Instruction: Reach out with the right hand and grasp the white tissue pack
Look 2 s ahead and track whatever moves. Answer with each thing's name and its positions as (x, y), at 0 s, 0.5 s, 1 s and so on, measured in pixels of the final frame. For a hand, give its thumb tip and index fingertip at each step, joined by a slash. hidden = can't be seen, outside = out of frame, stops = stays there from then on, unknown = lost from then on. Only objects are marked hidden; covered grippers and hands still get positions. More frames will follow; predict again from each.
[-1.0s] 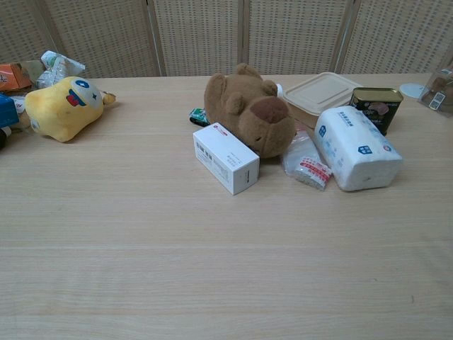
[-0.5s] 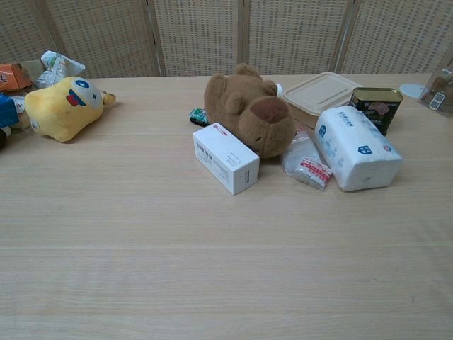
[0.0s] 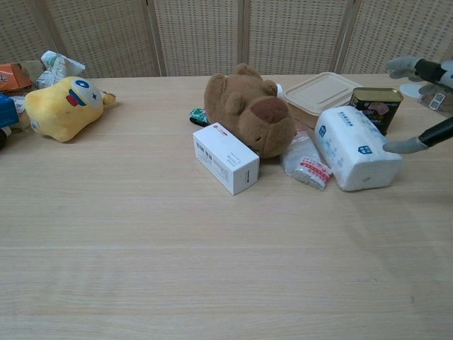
white tissue pack: (357, 149) (357, 149) (356, 149) (355, 152) (364, 126)
right robot hand: (384, 147)/(387, 65) (337, 147)/(354, 83) (335, 155)/(362, 104) (336, 162)/(361, 116) (344, 138)/(367, 91)

